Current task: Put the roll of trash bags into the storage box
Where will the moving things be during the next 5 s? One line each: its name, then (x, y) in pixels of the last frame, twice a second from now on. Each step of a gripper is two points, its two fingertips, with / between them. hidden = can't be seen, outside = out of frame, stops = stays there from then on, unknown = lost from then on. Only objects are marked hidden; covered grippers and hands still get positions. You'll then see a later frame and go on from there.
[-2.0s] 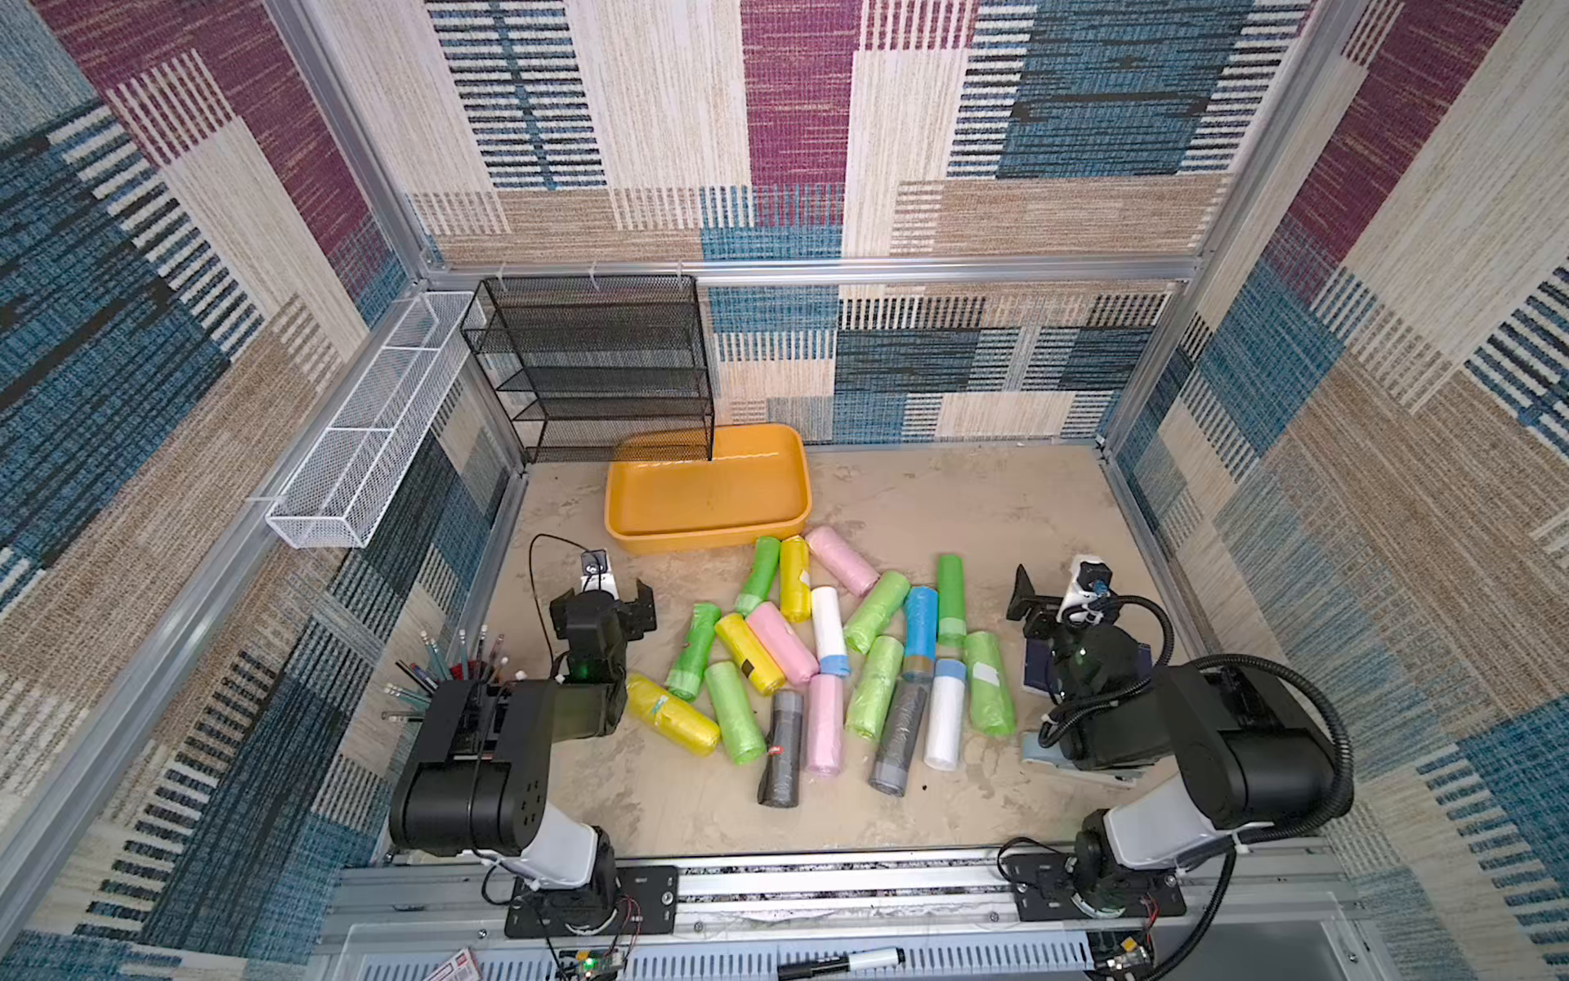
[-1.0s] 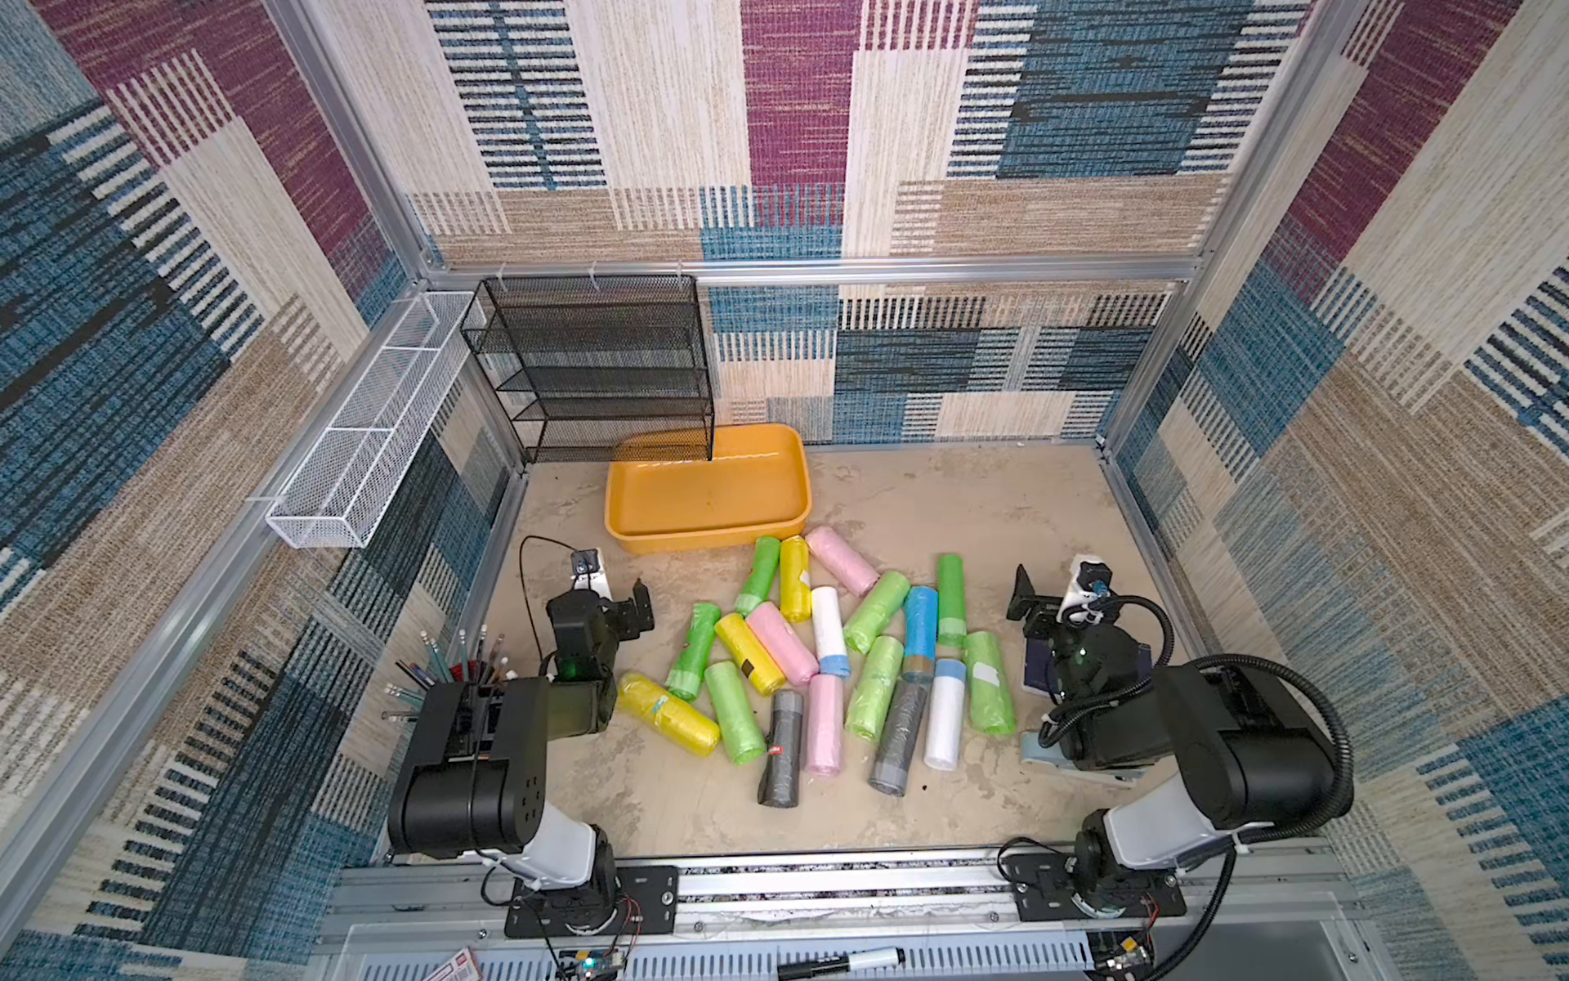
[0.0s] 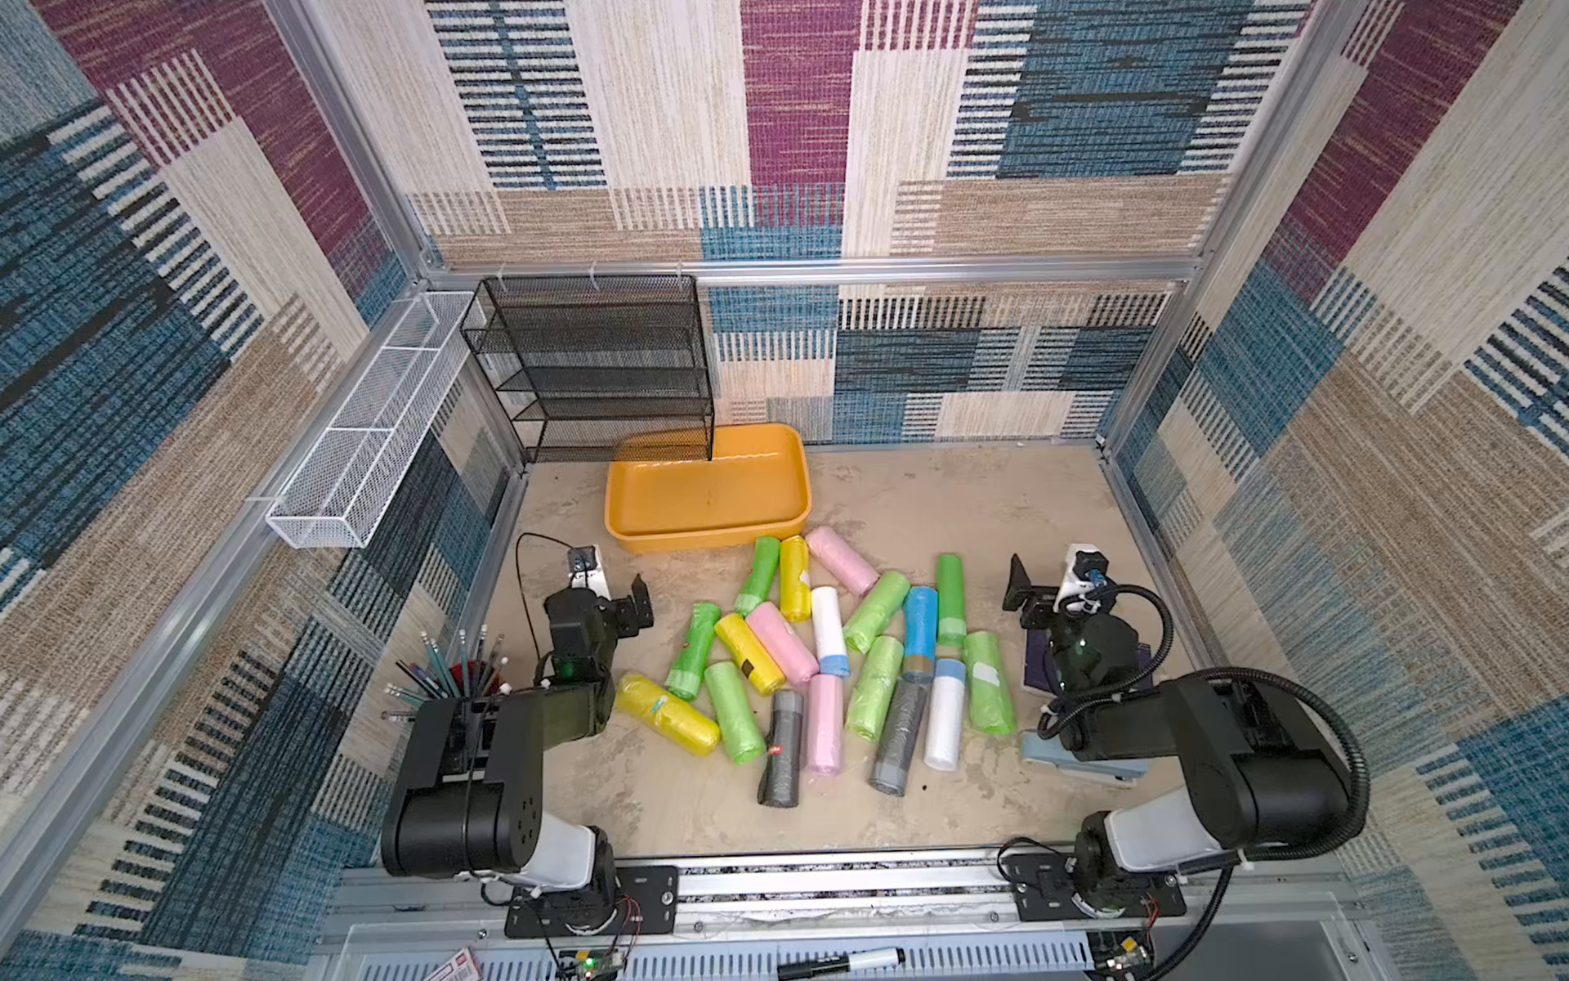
green trash bag roll: (949, 596) (949, 596) (949, 596) (949, 596) (950, 596) (958, 596) (963, 589) (949, 549) (883, 486) (819, 459) (792, 466)
robot's left gripper: (576, 587)/(637, 579) (570, 582)/(633, 571) (616, 576)/(680, 565) (677, 581)/(734, 574) (692, 583)/(746, 576) (695, 583)/(748, 576) (689, 585)/(743, 576) stops
robot's right gripper: (1016, 558)/(1081, 561) (1026, 513)/(1090, 528) (977, 534)/(1030, 547) (953, 579)/(990, 591) (944, 593)/(972, 600) (945, 599)/(973, 606) (950, 599)/(972, 605) (935, 554)/(953, 559) (869, 490)/(885, 494) (804, 460)/(819, 464) (781, 467)/(795, 471)

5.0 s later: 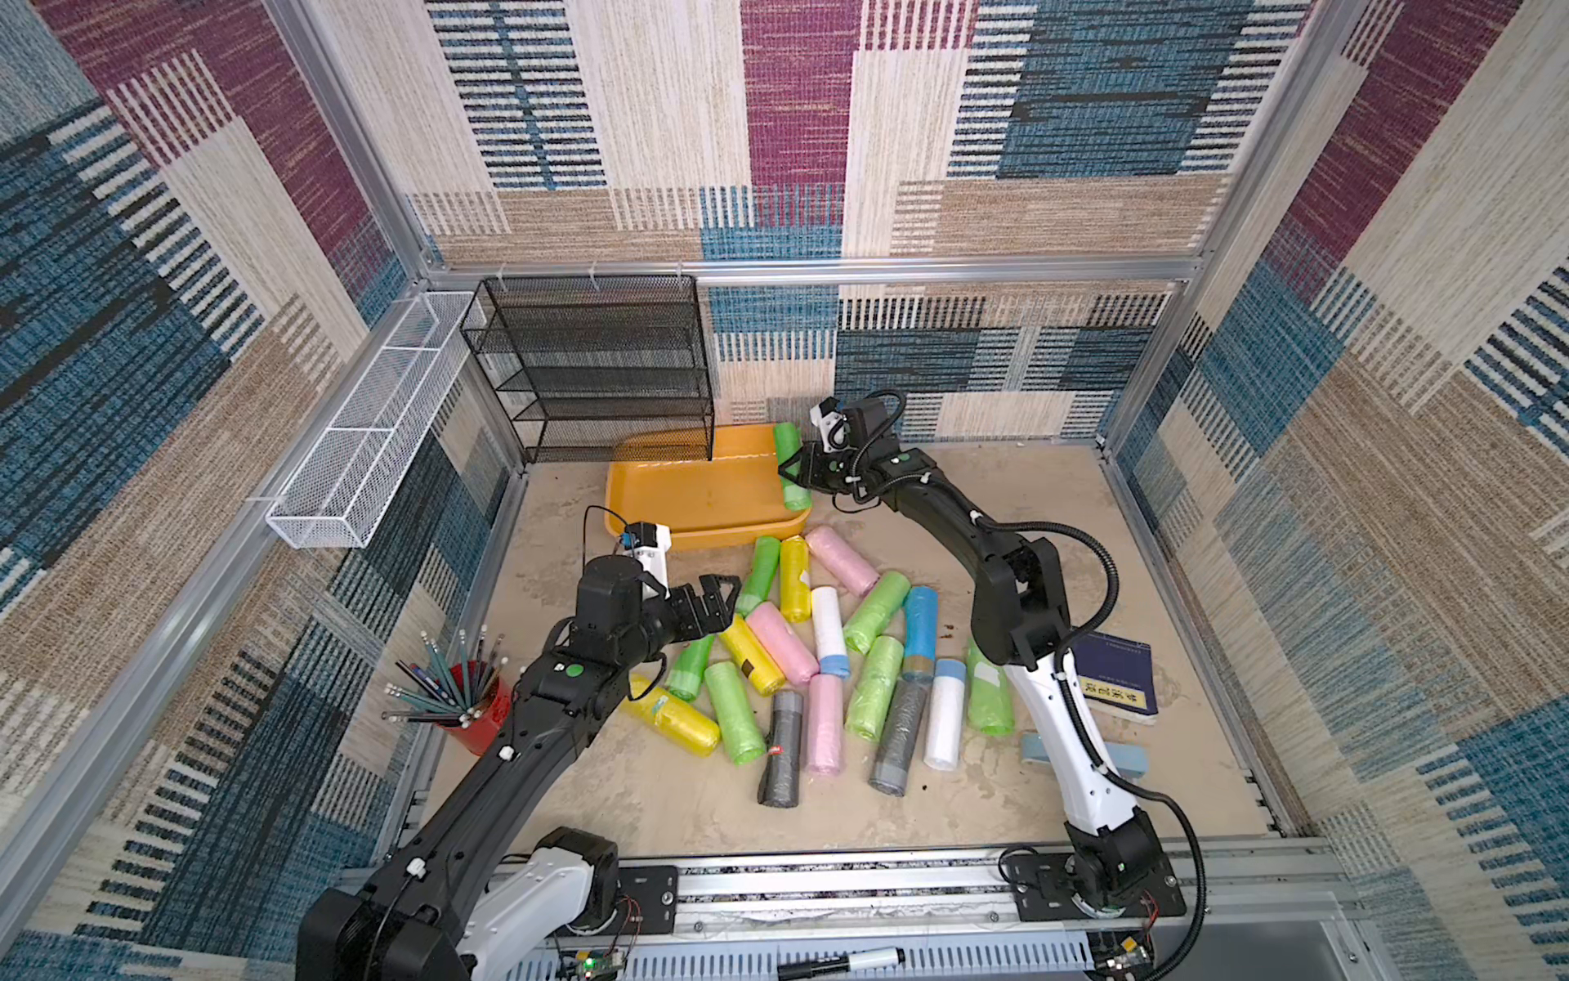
orange storage box: (709, 486) (709, 486) (709, 486) (709, 486) (709, 486) (714, 488) (749, 488) (790, 490) (811, 497) stops
green trash bag roll: (792, 466) (796, 472) (778, 477) (755, 481) (745, 483) (749, 483) (780, 485) (822, 488) (842, 497) stops
pink trash bag roll: (841, 559) (841, 559) (841, 559) (841, 559) (841, 559) (843, 559) (857, 563) (884, 577) (897, 591) stops
light green trash bag roll: (875, 611) (875, 611) (875, 611) (875, 611) (875, 611) (875, 611) (881, 615) (891, 629) (896, 644) stops
blue trash bag roll: (922, 628) (922, 628) (922, 628) (922, 628) (922, 628) (922, 628) (928, 632) (947, 644) (957, 659) stops
white roll with blue band: (946, 714) (946, 714) (946, 714) (946, 714) (946, 714) (946, 714) (946, 714) (950, 723) (954, 739) stops
robot's left gripper: (686, 593)/(739, 582) (685, 594)/(738, 583) (684, 595)/(737, 584) (680, 594)/(734, 583) (681, 599)/(734, 587) (675, 604)/(730, 592) (672, 606)/(728, 594) (668, 607)/(725, 595) (664, 607)/(721, 595) (643, 613)/(704, 598) (618, 656)/(680, 630)
robot's right gripper: (781, 467)/(795, 471) (785, 471)/(801, 475) (774, 474)/(794, 480) (784, 465)/(804, 469) (795, 483)/(813, 485) (808, 491)/(826, 491) (845, 494)/(859, 494) (892, 508)/(900, 508) (910, 523)/(920, 523) (904, 514)/(962, 516) (913, 565)/(970, 565)

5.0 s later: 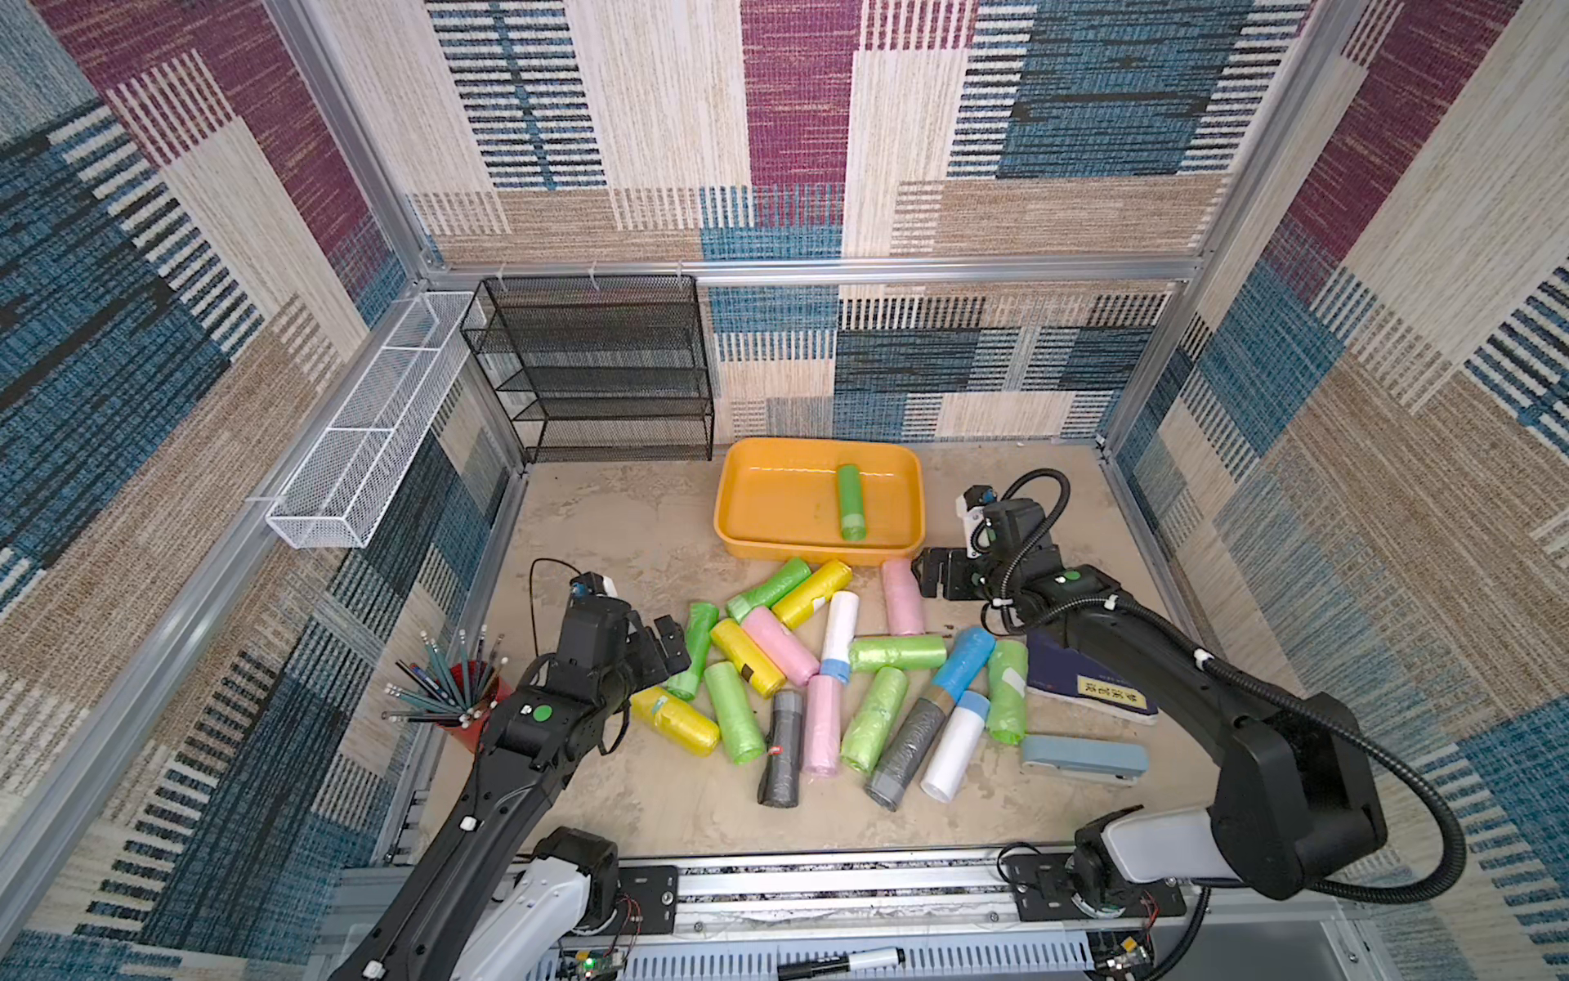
yellow trash bag roll: (672, 714) (672, 714) (672, 714) (672, 714) (662, 723) (657, 725) (660, 702) (676, 644) (710, 580) (744, 516) (750, 494)
robot's left gripper: (618, 656)/(680, 630) (630, 707)/(682, 674) (640, 740)/(684, 705) (643, 744)/(684, 710) (635, 744)/(675, 713) (646, 728)/(668, 712) (647, 709)/(667, 698) (663, 641)/(684, 632) (725, 537)/(746, 533) (755, 484)/(775, 485) (742, 490)/(761, 494)
robot's right gripper: (913, 565)/(970, 565) (907, 588)/(958, 584) (905, 603)/(953, 599) (905, 602)/(952, 597) (906, 603)/(953, 597) (904, 602)/(951, 597) (897, 592)/(942, 592) (898, 582)/(941, 587) (900, 577)/(941, 589) (909, 580)/(947, 596) (921, 585)/(964, 604)

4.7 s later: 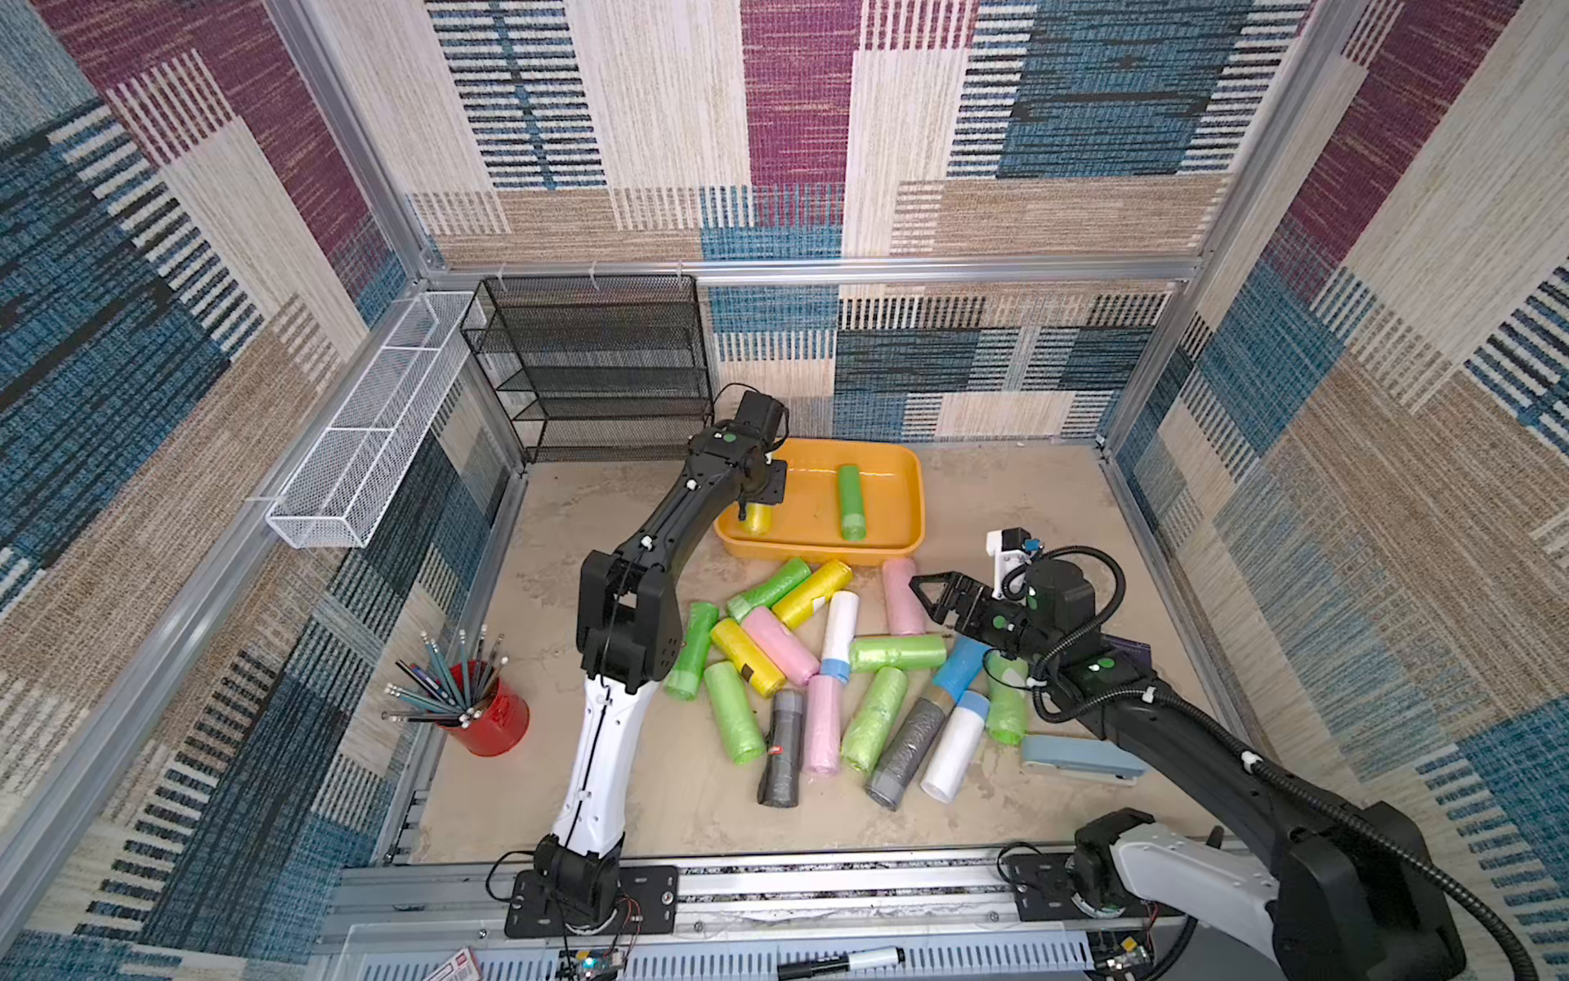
light green trash bag roll: (1008, 692) (1008, 692) (1008, 692) (1008, 692) (1007, 692) (1005, 694) (1004, 693) (1003, 684) (994, 656) (973, 613) (947, 574)
robot's left gripper: (752, 486)/(771, 489) (734, 495)/(753, 499) (723, 480)/(761, 488) (713, 480)/(776, 485) (746, 514)/(808, 516) (725, 554)/(788, 555) (731, 563)/(792, 563) (746, 560)/(806, 561) (754, 558)/(812, 560) (747, 568)/(806, 569) (731, 574)/(792, 576)
robot's right gripper: (913, 581)/(951, 599) (929, 585)/(976, 605) (942, 596)/(996, 619) (974, 651)/(1035, 682) (969, 663)/(1023, 688) (978, 677)/(1023, 700) (984, 689)/(1019, 707) (986, 688)/(1013, 702) (978, 652)/(1001, 665) (962, 618)/(982, 631) (927, 547)/(944, 557)

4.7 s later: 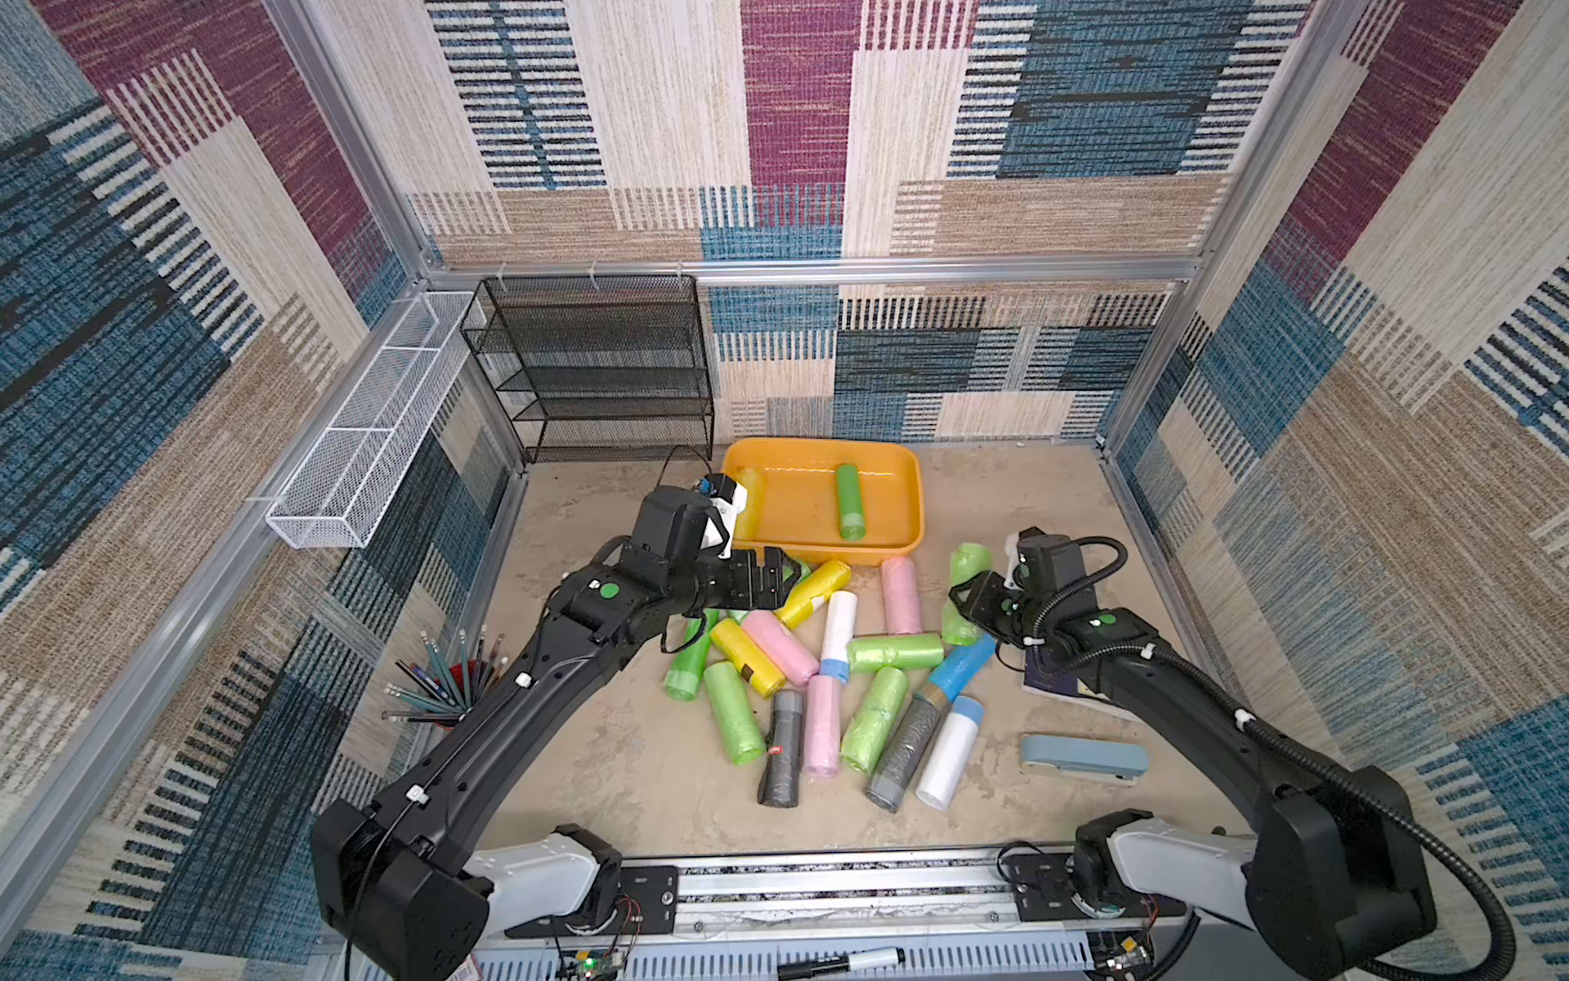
light green trash bag roll: (964, 594) (937, 562) (910, 530) (883, 498) stops
robot's left gripper: (739, 569)/(799, 571) (729, 572)/(790, 575) (726, 576)/(787, 579) (721, 582)/(782, 586) (716, 585)/(778, 590) (690, 590)/(755, 597) (660, 612)/(728, 617) (661, 634)/(729, 631) (666, 665)/(730, 656) (692, 706)/(743, 695) (709, 715)/(749, 702)
robot's right gripper: (951, 593)/(969, 605) (910, 520)/(927, 530) (886, 485)/(903, 492) (873, 497)/(890, 503) (862, 498)/(893, 508) (845, 470)/(897, 483) (888, 517)/(939, 532) (912, 538)/(963, 551) (918, 560)/(970, 569) (916, 569)/(967, 576) (910, 572)/(960, 579)

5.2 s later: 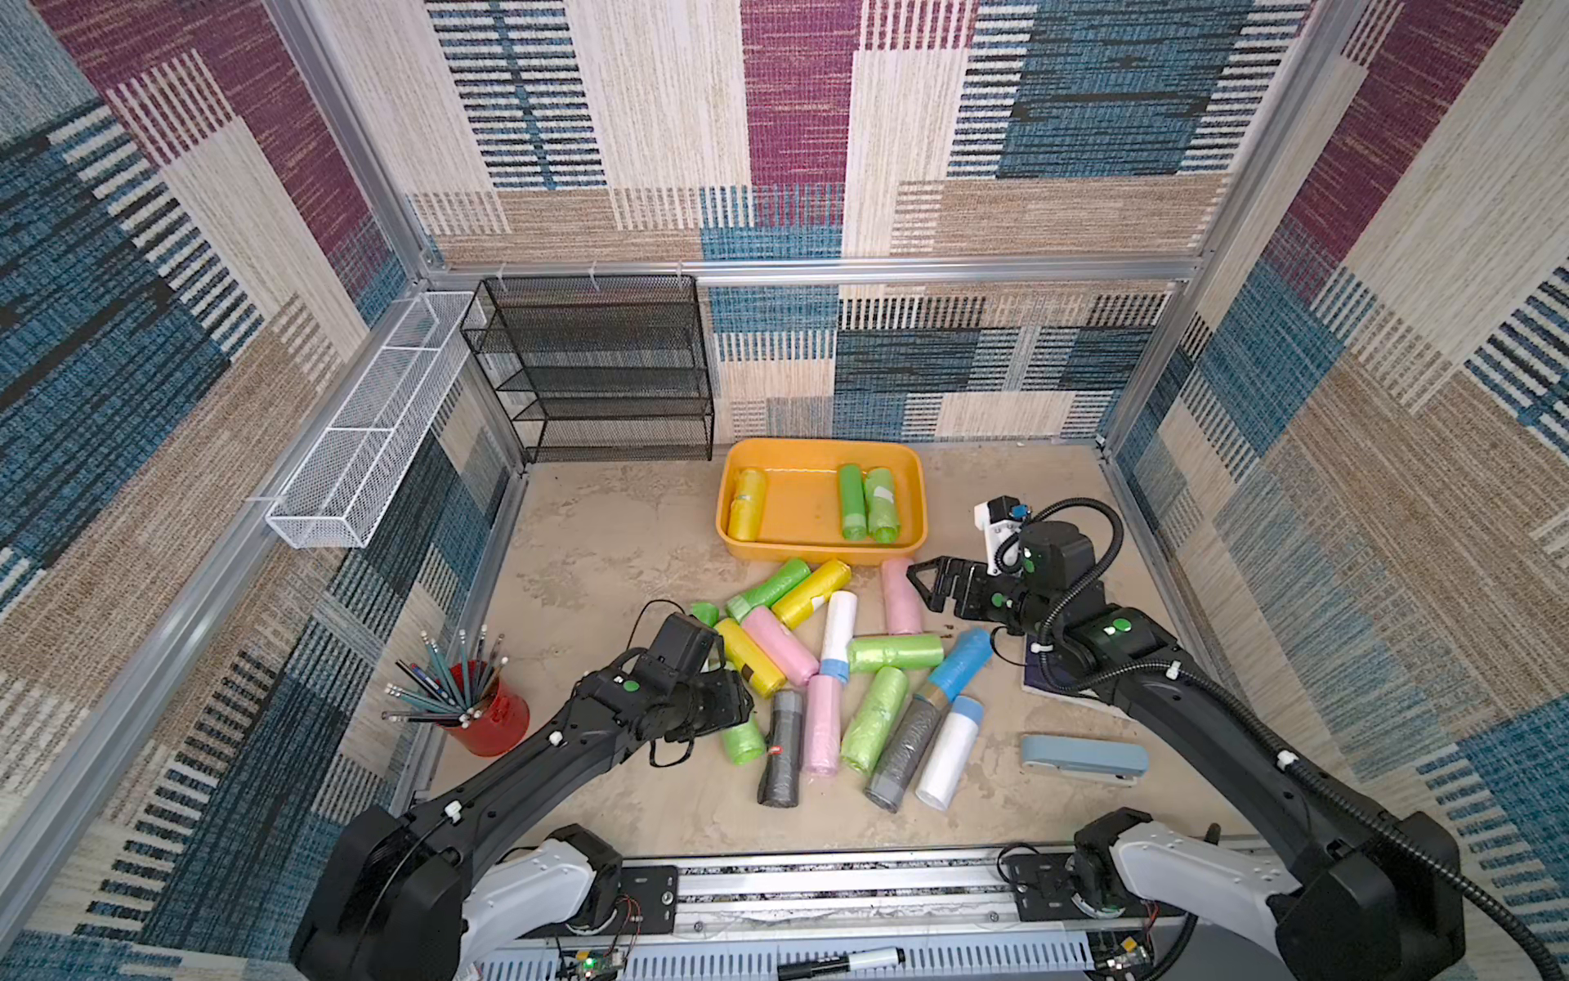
light green trash bag roll: (733, 711) (735, 710) (737, 709) (738, 709) (735, 704) (731, 697) (740, 677) (751, 645) (768, 598) (784, 541) (784, 507)
robot's left gripper: (716, 715)/(751, 703) (716, 723)/(747, 713) (726, 723)/(753, 714) (727, 722)/(757, 712) (732, 719)/(754, 713) (726, 708)/(748, 702) (731, 688)/(754, 682) (744, 656)/(766, 651) (761, 618)/(783, 614) (775, 557)/(797, 554) (785, 506)/(806, 507)

